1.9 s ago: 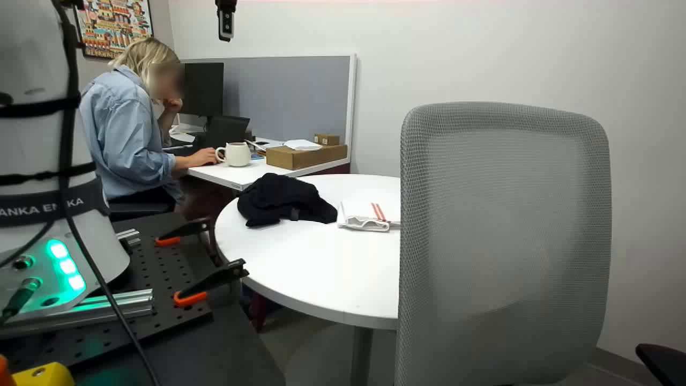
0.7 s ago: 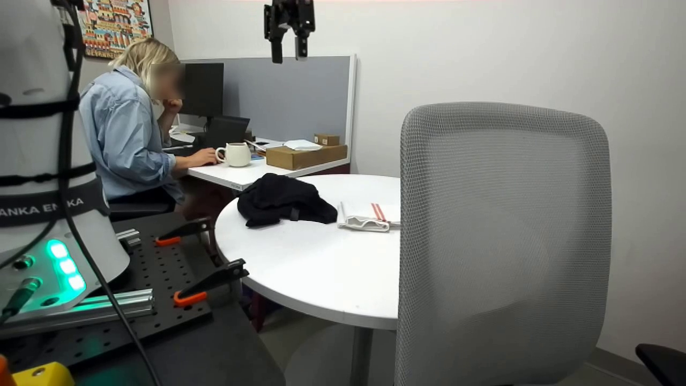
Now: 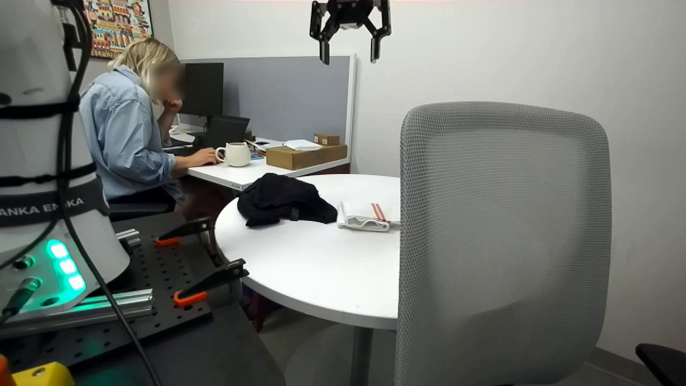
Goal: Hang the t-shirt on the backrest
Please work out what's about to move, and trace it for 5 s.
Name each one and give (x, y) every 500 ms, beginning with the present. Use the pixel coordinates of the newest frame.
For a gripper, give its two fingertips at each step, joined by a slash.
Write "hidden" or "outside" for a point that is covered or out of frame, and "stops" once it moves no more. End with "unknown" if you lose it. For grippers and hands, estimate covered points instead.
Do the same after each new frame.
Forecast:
gripper: (374, 63)/(330, 66) (399, 70)/(353, 73) (401, 105)/(362, 105) (388, 136)/(352, 139) (359, 158)/(322, 163) (360, 156)/(324, 160) (349, 150)/(318, 155) (335, 177)/(309, 184) (314, 179)/(291, 186) (319, 189)/(298, 199) (316, 198)/(305, 205)

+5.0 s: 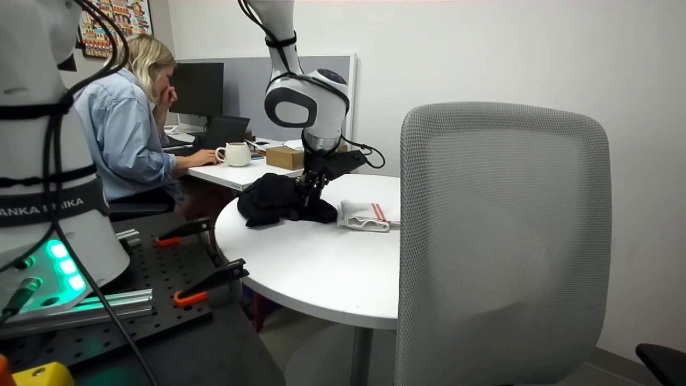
black t-shirt: (283, 200) (285, 200) (297, 194) (326, 155) (356, 115) (391, 78) (423, 77) (491, 89) (525, 96) (533, 91) (569, 94)
gripper: (316, 198)/(305, 205) (317, 197)/(316, 198) (334, 164)/(333, 165) (335, 94)/(333, 94) outside outside outside outside outside outside outside

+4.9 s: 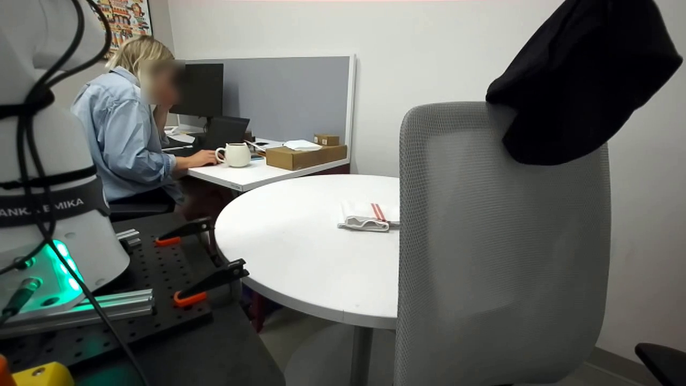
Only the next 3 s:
black t-shirt: (573, 91) (546, 113) (546, 140) (541, 160) stops
gripper: outside (557, 43)/(527, 39) (566, 18)/(495, 14) outside (464, 5)/(414, 2) (410, 44)/(371, 44) (392, 68)/(355, 71)

